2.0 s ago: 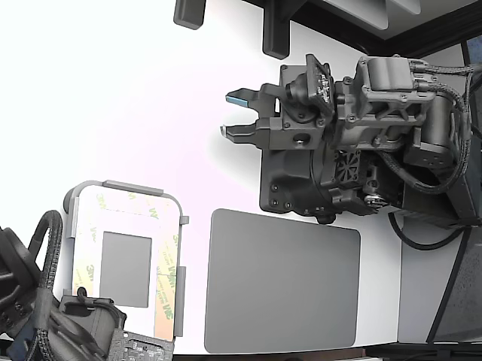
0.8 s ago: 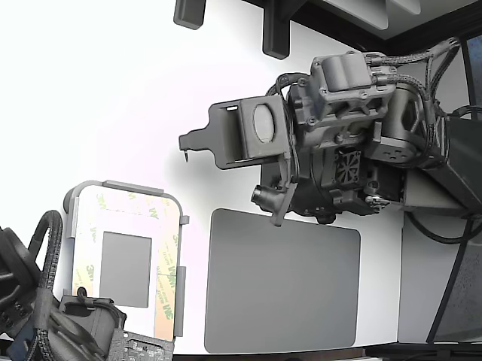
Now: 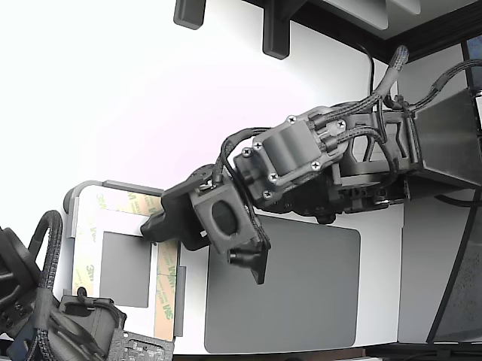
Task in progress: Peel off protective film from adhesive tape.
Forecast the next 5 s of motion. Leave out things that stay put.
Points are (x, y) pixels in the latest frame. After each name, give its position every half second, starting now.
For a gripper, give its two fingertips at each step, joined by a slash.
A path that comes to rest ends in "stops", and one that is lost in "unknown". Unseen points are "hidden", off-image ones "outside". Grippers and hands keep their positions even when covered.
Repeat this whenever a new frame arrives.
right gripper: (142, 229)/(149, 234) (139, 272)/(146, 275) (140, 288)/(147, 292) (139, 304)/(146, 307) (136, 316)/(143, 318) (134, 320)/(142, 322) stops

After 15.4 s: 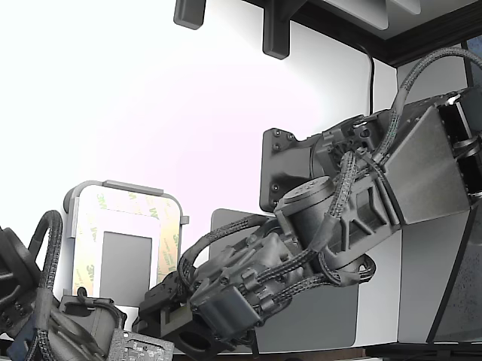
right gripper: (133, 329)/(140, 330) (134, 328)/(141, 329) (135, 327)/(143, 329) (137, 329)/(145, 330) (139, 330)/(146, 331) (141, 330)/(148, 331) stops

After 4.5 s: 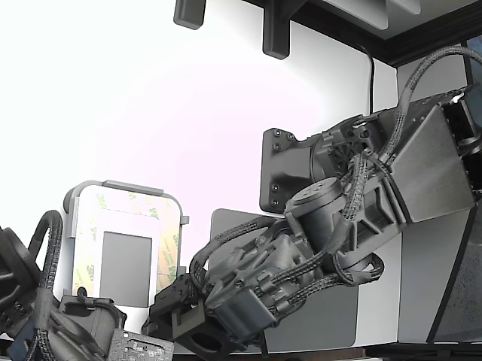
right gripper: (142, 330)/(148, 331) (143, 330)/(149, 330) (144, 329)/(150, 330) (147, 329)/(152, 330) (148, 329)/(153, 330) (146, 328)/(152, 328) (144, 326)/(150, 327) (142, 324)/(148, 325) (144, 321)/(150, 323) (147, 318)/(153, 320) (150, 314)/(156, 317)

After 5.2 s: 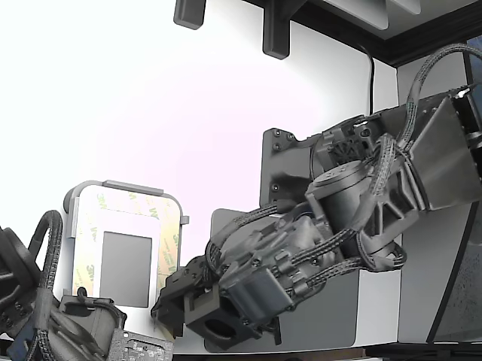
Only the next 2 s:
right gripper: (151, 313)/(157, 316) (182, 269)/(190, 273) (214, 203)/(217, 218) (242, 110)/(236, 143) (238, 89)/(230, 124)

